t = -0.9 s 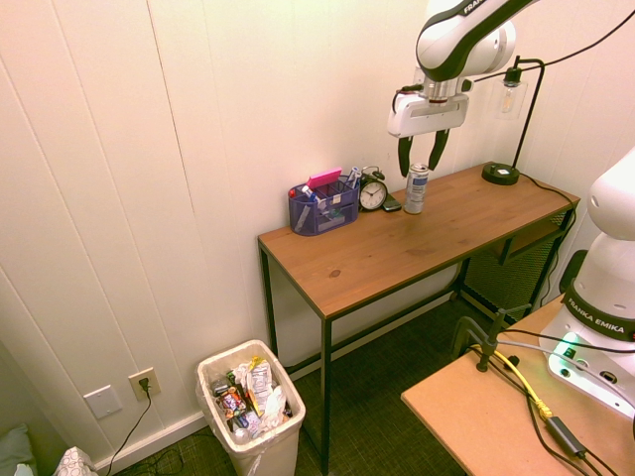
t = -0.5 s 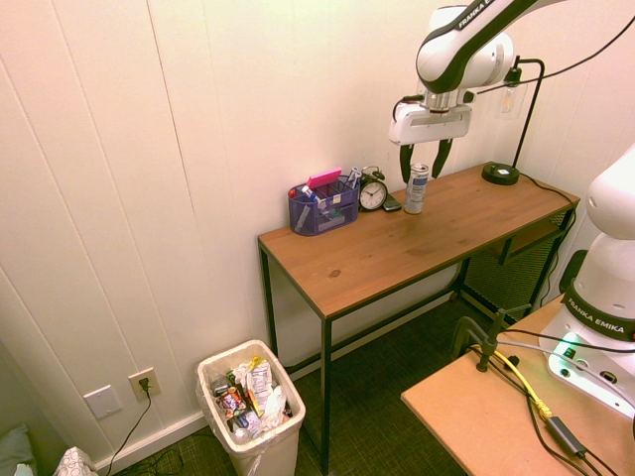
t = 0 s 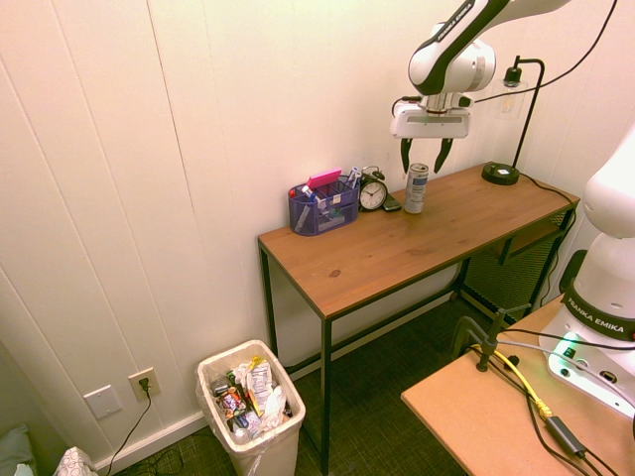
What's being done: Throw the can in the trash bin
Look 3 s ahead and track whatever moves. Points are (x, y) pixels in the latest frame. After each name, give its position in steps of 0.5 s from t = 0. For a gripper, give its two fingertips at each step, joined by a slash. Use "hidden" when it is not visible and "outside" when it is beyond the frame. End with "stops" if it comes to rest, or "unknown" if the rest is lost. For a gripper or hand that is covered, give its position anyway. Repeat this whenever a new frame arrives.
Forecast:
silver and blue drink can: (416, 188) (416, 188) (416, 188) (407, 183) (381, 169) (316, 179) (250, 203)
robot gripper: (406, 174)/(436, 173) (406, 175)/(436, 175) (408, 176)/(432, 175) (400, 171)/(421, 169) (373, 156)/(396, 154) (307, 167)/(332, 163) (239, 190)/(266, 184)

